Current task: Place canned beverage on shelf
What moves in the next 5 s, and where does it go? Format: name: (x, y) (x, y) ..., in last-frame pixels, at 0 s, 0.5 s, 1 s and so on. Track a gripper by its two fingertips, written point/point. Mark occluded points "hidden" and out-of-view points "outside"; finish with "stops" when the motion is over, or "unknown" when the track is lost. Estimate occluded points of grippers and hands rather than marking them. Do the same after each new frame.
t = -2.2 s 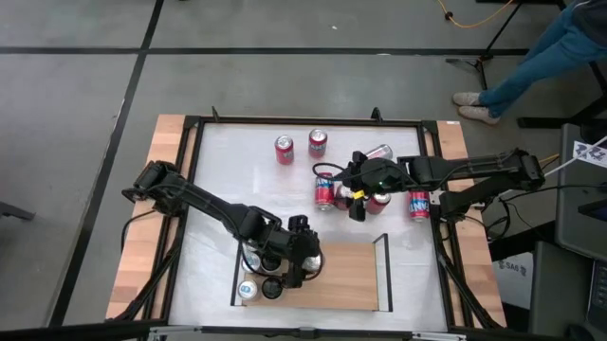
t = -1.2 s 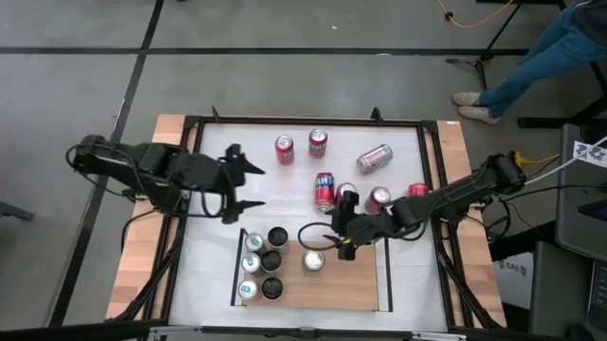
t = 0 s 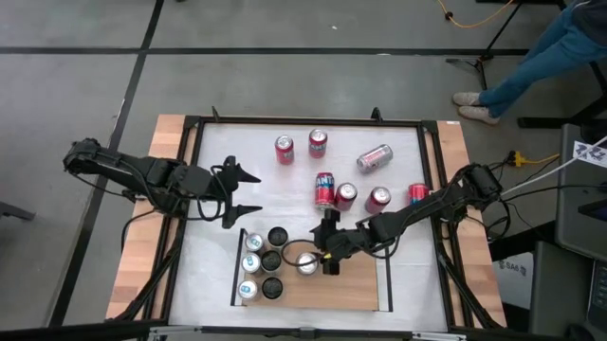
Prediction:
robot's right gripper: (309, 252)/(310, 232) (310, 249)/(310, 229) (322, 243)/(322, 222) (306, 267)/(307, 244) (302, 279)/(305, 257) (301, 273)/(304, 251) (301, 272)/(305, 251) (300, 275)/(305, 253) (300, 275)/(304, 254) (299, 280)/(303, 259) (298, 281)/(302, 259)

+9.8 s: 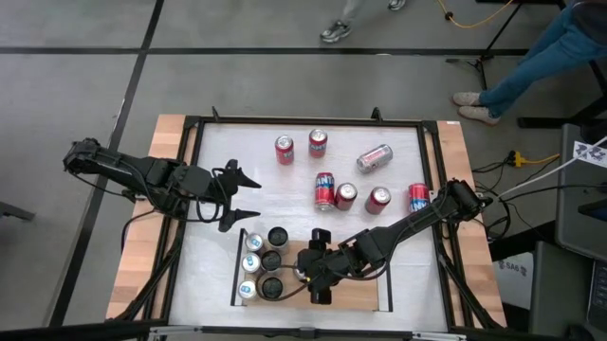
silver beverage can: (303, 270) (303, 270) (303, 270) (303, 270) (303, 271) (303, 272) (303, 274) (302, 278) (301, 281) stops
robot's right gripper: (301, 280)/(302, 258) (301, 280)/(302, 258) (301, 280)/(302, 258) (301, 284)/(302, 255) (301, 284)/(302, 255) (300, 281)/(302, 252) (300, 283)/(301, 256) (301, 288)/(299, 266) (307, 302)/(295, 281) (305, 302)/(292, 282) (303, 300)/(290, 280)

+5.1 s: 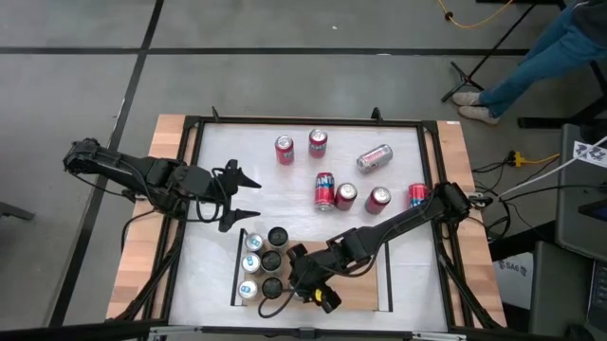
robot's right gripper: (303, 300)/(290, 280) (300, 296)/(288, 276) (303, 300)/(290, 280) (303, 300)/(290, 280) (303, 302)/(288, 278) (303, 301)/(288, 276) (314, 295)/(298, 269) (341, 231)/(334, 202) (371, 172)/(371, 145) (375, 154)/(379, 133) (375, 162)/(374, 142)

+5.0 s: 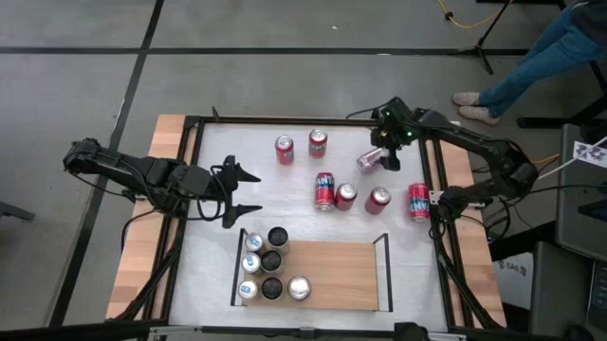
silver can with red lettering: (375, 158) (375, 158) (374, 160) (374, 161) (374, 163) (365, 162) (357, 152) (355, 149) (340, 162) (326, 162) (315, 171)
robot's left gripper: (262, 181)/(263, 206) (262, 181)/(263, 206) (262, 181)/(263, 206) (262, 181)/(263, 206) (262, 174)/(266, 199) (263, 160)/(270, 183) (267, 151)/(273, 172) (268, 149)/(273, 170) (271, 150)/(276, 172) (280, 152)/(285, 175) (291, 154)/(295, 179)
robot's right gripper: (375, 162)/(374, 142) (377, 166)/(374, 148) (377, 169)/(375, 151) (376, 169)/(376, 151) (377, 171)/(376, 158) (367, 171)/(367, 158) (357, 161)/(358, 148) (356, 159)/(357, 146) (344, 175)/(343, 161) (328, 171)/(327, 156) (318, 185)/(314, 168)

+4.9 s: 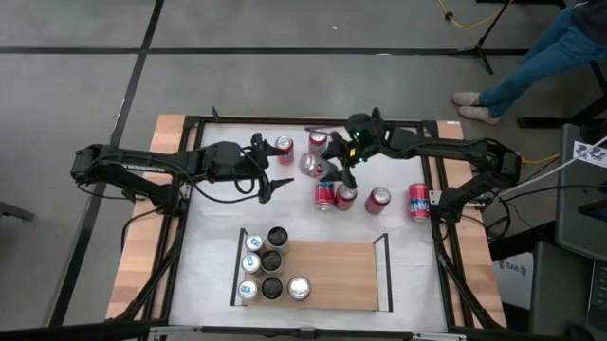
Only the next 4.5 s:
silver can with red lettering: (316, 168) (311, 184) (309, 184) (308, 184) (308, 187) stops
robot's left gripper: (290, 153)/(294, 178) (294, 156)/(300, 181) (297, 165)/(300, 191) (299, 167)/(300, 194) (307, 173)/(308, 200) (308, 177)/(308, 204) stops
robot's right gripper: (320, 179)/(316, 163) (316, 194)/(311, 177) (313, 195)/(308, 178) (310, 198)/(305, 180) (312, 200)/(305, 183) stops

